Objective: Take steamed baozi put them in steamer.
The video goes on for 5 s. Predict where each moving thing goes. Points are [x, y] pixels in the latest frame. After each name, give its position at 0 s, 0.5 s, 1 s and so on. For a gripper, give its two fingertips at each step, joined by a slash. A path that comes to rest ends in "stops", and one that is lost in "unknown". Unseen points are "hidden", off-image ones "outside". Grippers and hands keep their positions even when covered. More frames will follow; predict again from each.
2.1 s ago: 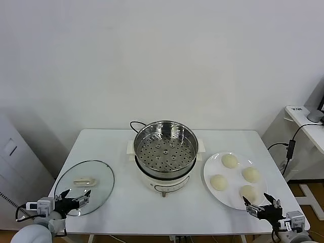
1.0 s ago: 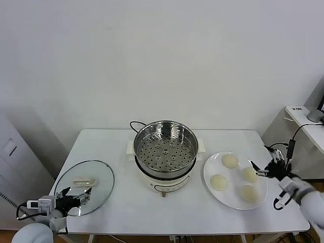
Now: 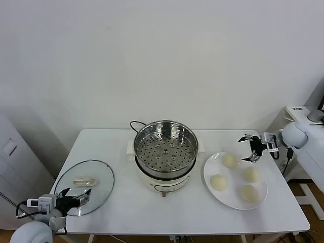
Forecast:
white baozi: [230, 161] [230, 161] [230, 161] [231, 160] [230, 147] [206, 119] [178, 118] [168, 131] [167, 137] stops
robot's right gripper: [239, 144]/[243, 162] [232, 150]/[239, 166] [228, 154]/[234, 169] [230, 156]/[233, 166] [225, 137]/[230, 147] [194, 112]/[202, 120] [169, 119]/[179, 125] [163, 134]/[174, 137] [162, 138]/[173, 141] [161, 133]/[178, 138] [185, 122]/[202, 131]

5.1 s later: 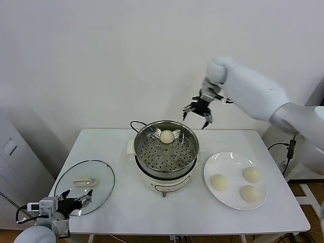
white baozi: [219, 182] [219, 182] [219, 182] [219, 182] [218, 182] [220, 179] [217, 162] [197, 132] [177, 138] [159, 145] [152, 149]
robot's right gripper: [191, 122]/[208, 133] [215, 141]/[226, 157] [221, 162]/[229, 179] [218, 171]/[225, 187] [218, 175]/[223, 189] [220, 178]/[224, 187] [221, 154]/[226, 164] [193, 126]/[196, 136] [163, 130]/[164, 140] [154, 140]/[155, 149] [154, 145]/[154, 155]

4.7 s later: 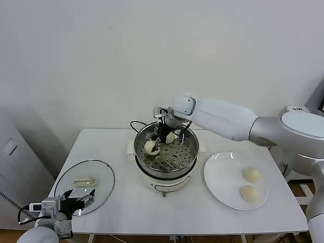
white baozi: [249, 193] [249, 193] [249, 193] [249, 193] [249, 193] [249, 193] [249, 193] [249, 193] [248, 185] [232, 157] [195, 132]
robot's right gripper: [154, 144]/[155, 153] [155, 141]/[155, 156] [177, 127]/[180, 144] [222, 135]/[230, 153] [243, 161]/[254, 179] [247, 175]/[257, 194] [247, 182]/[257, 201] [248, 187]/[254, 201] [249, 186]/[254, 196] [230, 148]/[235, 157] [185, 124]/[193, 133]

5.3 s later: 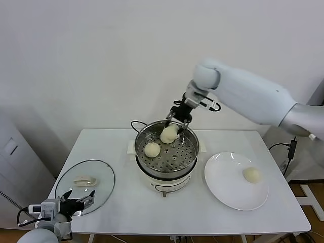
white baozi: [171, 132] [165, 151] [167, 161] stops
robot's right gripper: [165, 132]/[175, 138] [160, 152]/[171, 154] [162, 164]/[173, 164] [158, 165]/[175, 165] [168, 138]/[188, 142] [213, 117]/[229, 129] [241, 132]/[254, 147] [251, 151]/[263, 167] [252, 161]/[263, 177] [249, 166]/[260, 182] [250, 169]/[258, 181]

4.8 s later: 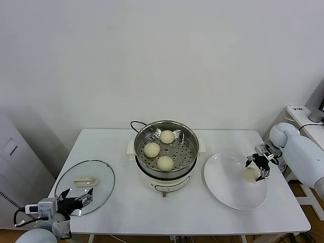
white baozi: [252, 175] [252, 175] [253, 172] [246, 161] [223, 144] [201, 135] [188, 138] [183, 143] [182, 147] stops
robot's left gripper: [69, 191]/[91, 190] [69, 191]/[91, 189] [69, 191]/[92, 189] [70, 190]/[92, 189] [70, 190]/[92, 188] [71, 188]/[93, 187] [71, 189]/[93, 187] [71, 189]/[94, 187] [71, 189]/[94, 188] [70, 187]/[92, 184] [69, 185]/[91, 183]
robot's right gripper: [248, 168]/[258, 181] [251, 171]/[258, 181] [251, 170]/[257, 179] [250, 153]/[256, 162] [223, 136]/[228, 146] [200, 129]/[203, 139] [189, 134]/[190, 143] [186, 140]/[186, 149] [186, 139]/[186, 154] [183, 121]/[179, 136] [196, 97]/[185, 109]

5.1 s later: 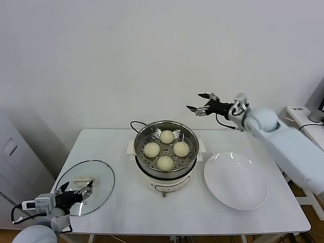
glass lid with cream handle: [85, 188] [85, 188] [85, 188] [85, 188] [85, 188] [85, 188] [85, 188] [84, 187] [80, 183] [79, 171] [79, 156]
robot's left gripper: [69, 184]/[91, 182] [65, 180]/[87, 180] [59, 179]/[82, 185] [60, 176]/[75, 187] [69, 180]/[75, 193] [74, 177]/[78, 188] [78, 172]/[81, 183] [80, 169]/[83, 179] [80, 171]/[81, 175] [72, 162]/[72, 163] [78, 139]/[78, 140]
robot's right gripper: [202, 96]/[190, 107] [229, 109]/[212, 115] [249, 133]/[232, 135] [255, 147]/[237, 148] [255, 153]/[237, 154] [254, 156]/[237, 157] [253, 157]/[236, 158] [254, 159]/[237, 160] [255, 158]/[237, 160] [256, 156]/[239, 158] [256, 154]/[238, 156]

